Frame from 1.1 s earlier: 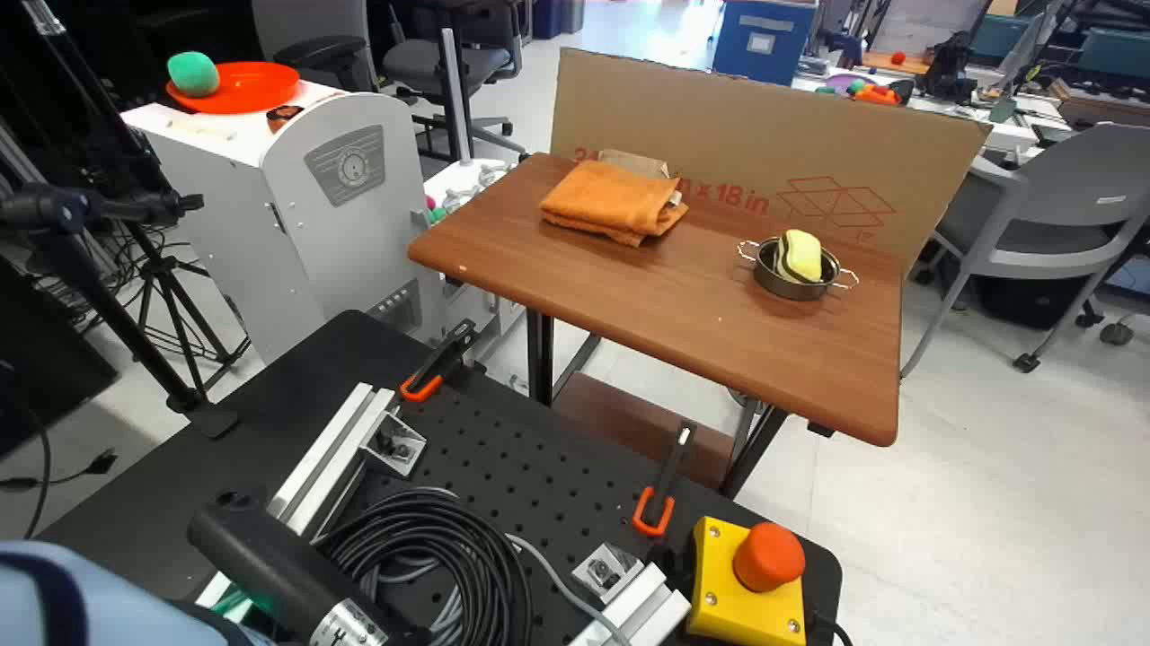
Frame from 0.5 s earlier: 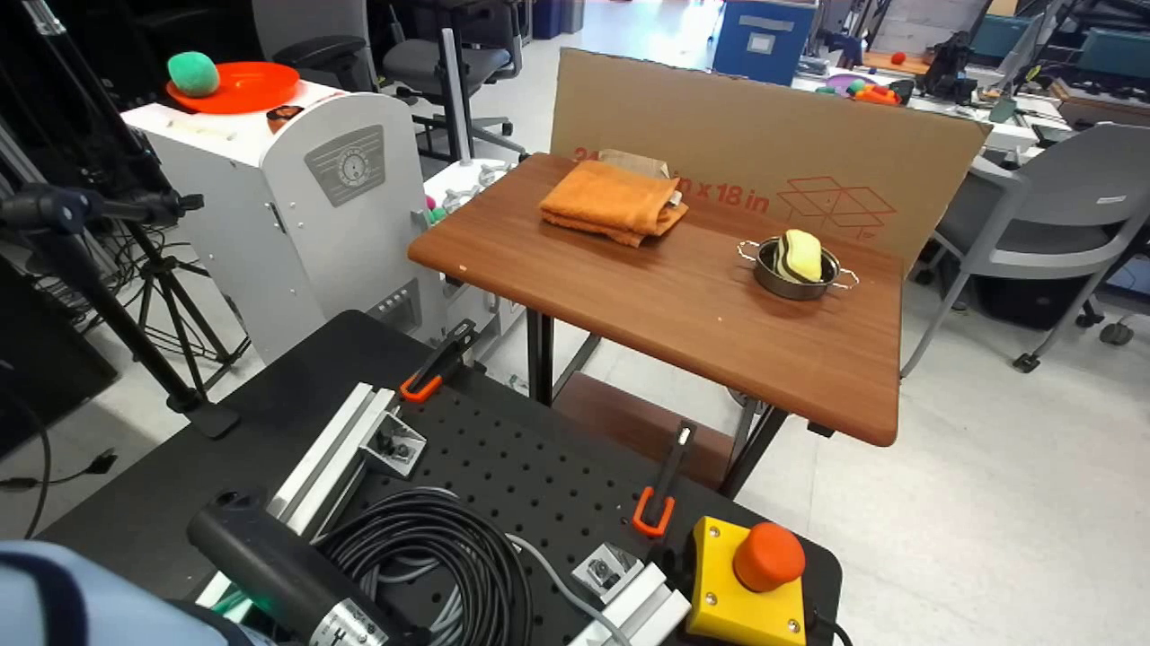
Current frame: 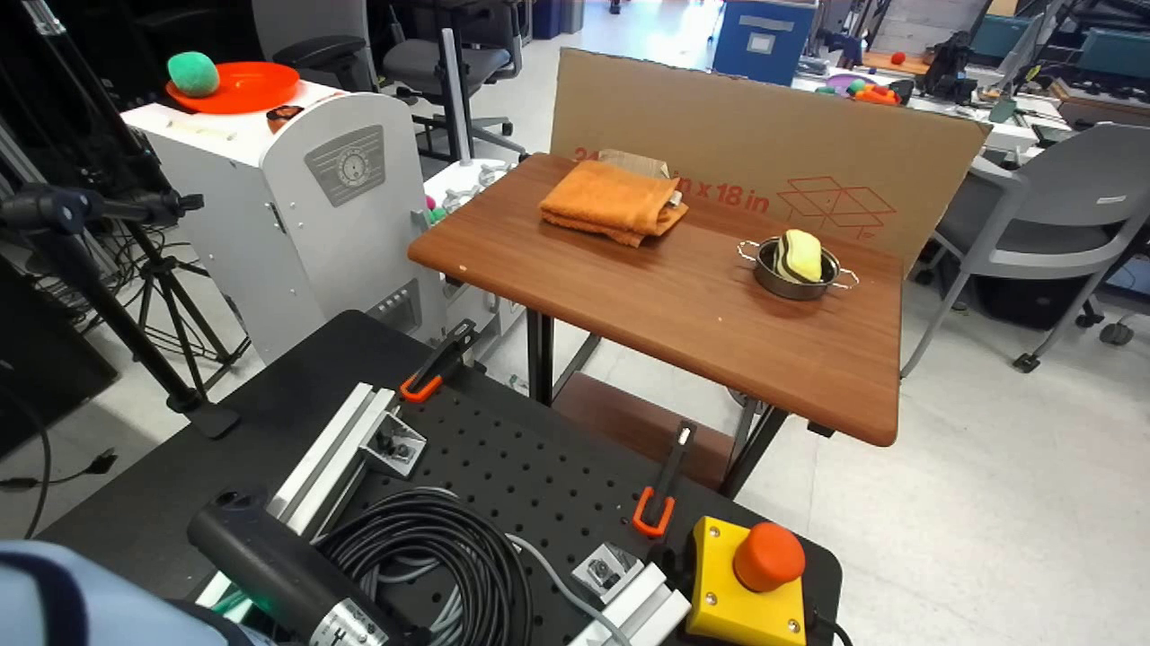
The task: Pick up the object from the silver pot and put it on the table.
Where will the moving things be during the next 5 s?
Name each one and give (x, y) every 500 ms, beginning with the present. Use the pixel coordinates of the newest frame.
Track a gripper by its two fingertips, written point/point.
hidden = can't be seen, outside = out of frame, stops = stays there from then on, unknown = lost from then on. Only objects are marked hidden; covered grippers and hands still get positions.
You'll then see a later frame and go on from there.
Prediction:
yellow and black striped plush toy: (798, 258) (798, 258) (798, 258) (798, 258) (798, 258) (798, 258) (798, 258) (797, 258) (796, 258) (790, 207) (720, 207)
gripper: outside outside outside (824, 46)/(733, 33) (885, 138)/(793, 117) (910, 219)/(821, 193) (863, 241)/(789, 218) (833, 260)/(781, 242) (804, 259)/(793, 255) (813, 192)/(804, 190) (718, 194)/(709, 192)

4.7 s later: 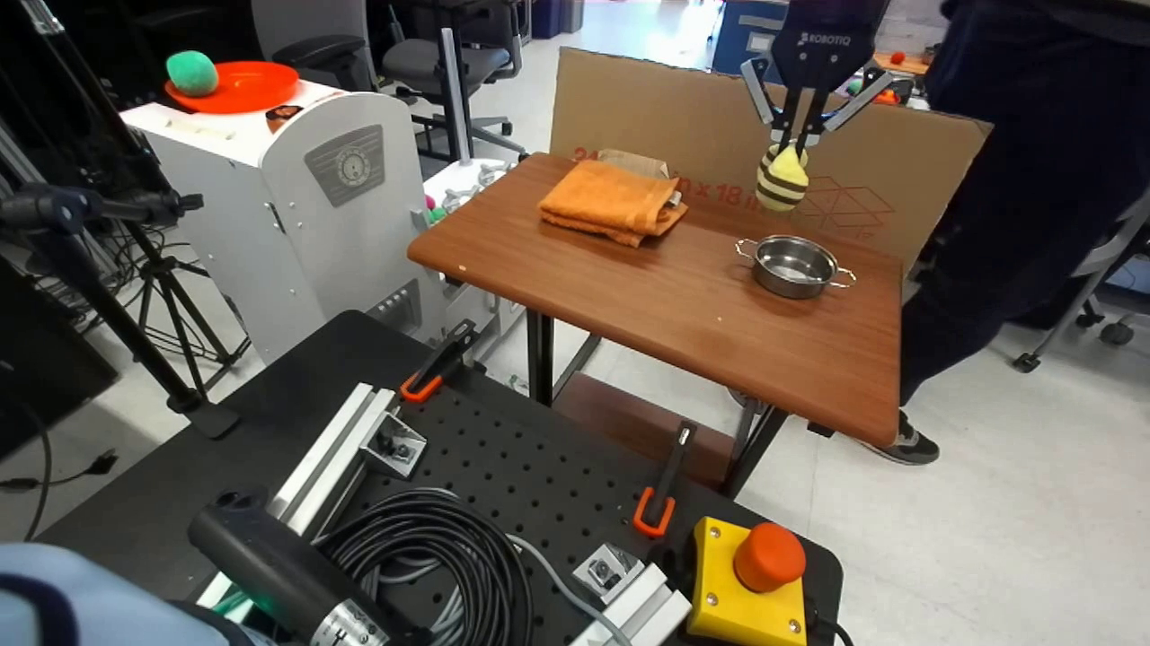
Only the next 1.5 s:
yellow and black striped plush toy: (782, 178) (665, 233) (648, 262) (638, 287)
gripper: (789, 173)/(779, 171) (671, 226)/(662, 224) (649, 286)/(637, 283) (676, 247)/(619, 234)

